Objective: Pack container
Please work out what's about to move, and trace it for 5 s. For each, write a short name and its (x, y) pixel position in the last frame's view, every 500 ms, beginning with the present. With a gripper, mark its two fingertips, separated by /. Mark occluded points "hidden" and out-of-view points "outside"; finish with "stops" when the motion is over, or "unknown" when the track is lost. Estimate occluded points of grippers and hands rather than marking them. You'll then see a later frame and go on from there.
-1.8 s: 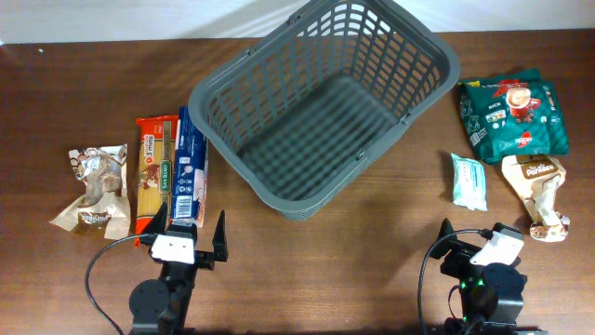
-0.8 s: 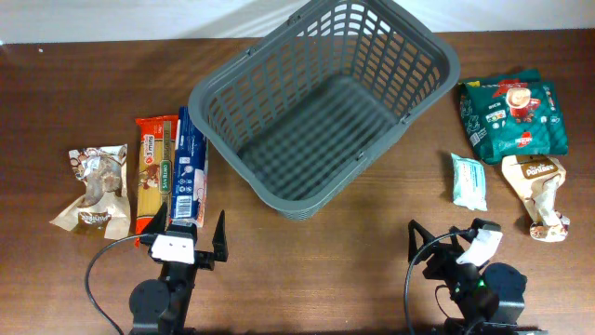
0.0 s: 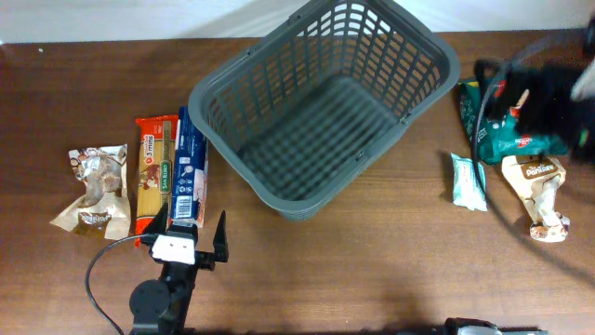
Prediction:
grey plastic basket: (324, 104) (324, 104) (324, 104) (324, 104) (321, 99) (318, 90) (319, 85) (321, 77) (319, 71) (312, 68) (306, 65)
robot's right gripper: (477, 59)/(536, 61) (430, 43)/(476, 39) (422, 51)/(467, 36) (414, 58)/(458, 42) (426, 51)/(446, 45) (432, 54)/(436, 53) (435, 65)/(439, 64) (436, 76)/(440, 76) (426, 79)/(431, 80) (414, 80)/(418, 81) (401, 72)/(449, 78)

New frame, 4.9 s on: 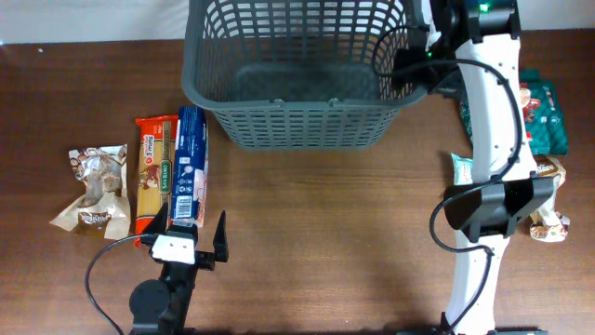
green coffee bag: (514, 115) (514, 115) (514, 115) (514, 114) (515, 107) (516, 101) (478, 81) (383, 43) (308, 42) (307, 48) (327, 60)
robot's right gripper: (397, 83)/(443, 90) (476, 21)/(540, 29) (571, 76)/outside (479, 98)/(528, 99) (476, 130)/(508, 130) (494, 129)/(496, 129) (542, 47)/(543, 47) (399, 12)/(400, 12) (316, 48)/(316, 48) (323, 73)/(324, 73) (345, 74)/(345, 74)

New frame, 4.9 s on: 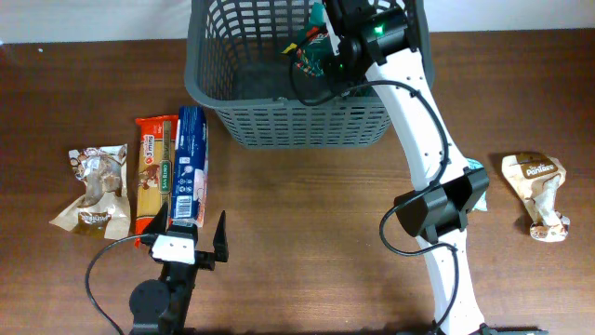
green coffee bag: (327, 54) (327, 86) stops
tan and brown snack pouch: (537, 195) (537, 195) (537, 195) (537, 195) (537, 195) (541, 196) (551, 178) (539, 114) (427, 14) (272, 19) (258, 28)
robot's right gripper: (345, 74)/(346, 74) (328, 74)/(360, 62) (412, 14)/(465, 2) (585, 88)/outside (532, 187)/(574, 201) (531, 210)/(568, 223) (547, 212)/(548, 213) (562, 111)/(562, 111) (390, 9)/(390, 9) (286, 24)/(286, 24) (272, 40)/(272, 39)

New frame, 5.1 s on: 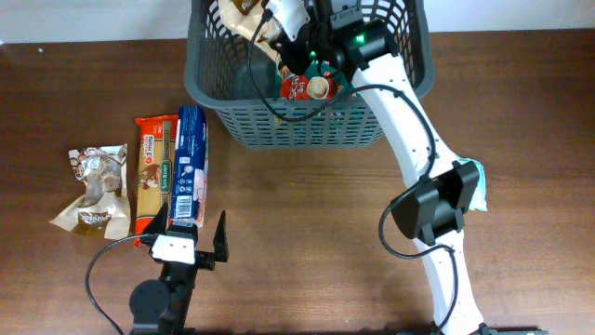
tan and brown snack pouch: (257, 30) (256, 50) (259, 90) (259, 96) stops
small light teal packet: (469, 182) (469, 182) (469, 182) (469, 182) (469, 182) (469, 183) (480, 166) (473, 97) (371, 27) (290, 33) (283, 56)
robot's right gripper: (272, 45)/(272, 44) (262, 68)/(270, 59) (263, 55)/(288, 30) outside (511, 103)/(545, 118) (456, 170)/(486, 178) (464, 184)/(466, 185) (505, 59)/(507, 59) (342, 8)/(344, 6) (283, 52)/(284, 50) (273, 64)/(285, 45)

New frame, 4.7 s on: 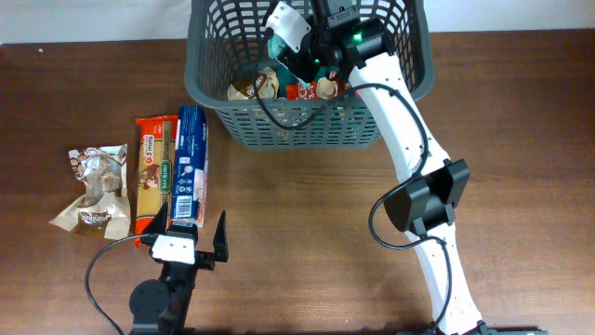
small light teal packet: (283, 48) (284, 63) (285, 74) stops
blue tissue multipack: (190, 167) (190, 167) (190, 167) (190, 167) (190, 167) (190, 167) (190, 167) (190, 167) (189, 165) (161, 112) (183, 31)
robot's left gripper: (172, 205)/(222, 212) (172, 205)/(222, 212) (172, 205)/(222, 212) (172, 205)/(222, 212) (174, 207)/(223, 213) (139, 200)/(191, 187) (170, 162)/(213, 155) (163, 174)/(202, 171) (182, 180)/(193, 179) (170, 132)/(174, 132) outside
robot's right gripper: (282, 55)/(282, 54) (270, 68)/(290, 42) (341, 2)/outside outside (526, 116)/(555, 154) (519, 124)/(546, 161) stops

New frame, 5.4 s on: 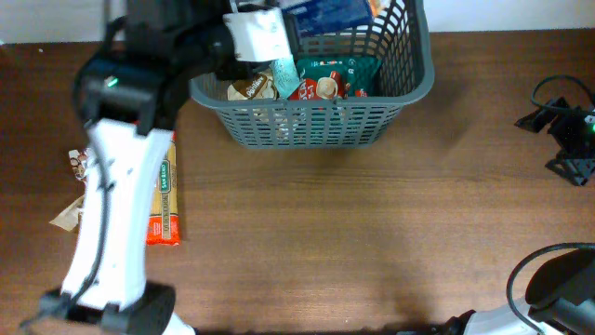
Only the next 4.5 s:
blue tissue multipack: (305, 18) (294, 19) (296, 38) (288, 52) stops
orange spaghetti packet: (156, 181) (156, 181) (156, 181) (156, 181) (156, 181) (156, 181) (158, 180) (152, 172) (156, 95) (163, 23)
robot's left gripper: (269, 16)/(271, 24) (274, 20)/(275, 27) (270, 8)/(277, 46) outside/(254, 21) (24, 59)/(105, 84) (122, 180)/(167, 181) (141, 188)/(177, 187) (156, 184)/(159, 184) (94, 54)/(98, 54) (248, 13)/(249, 17)

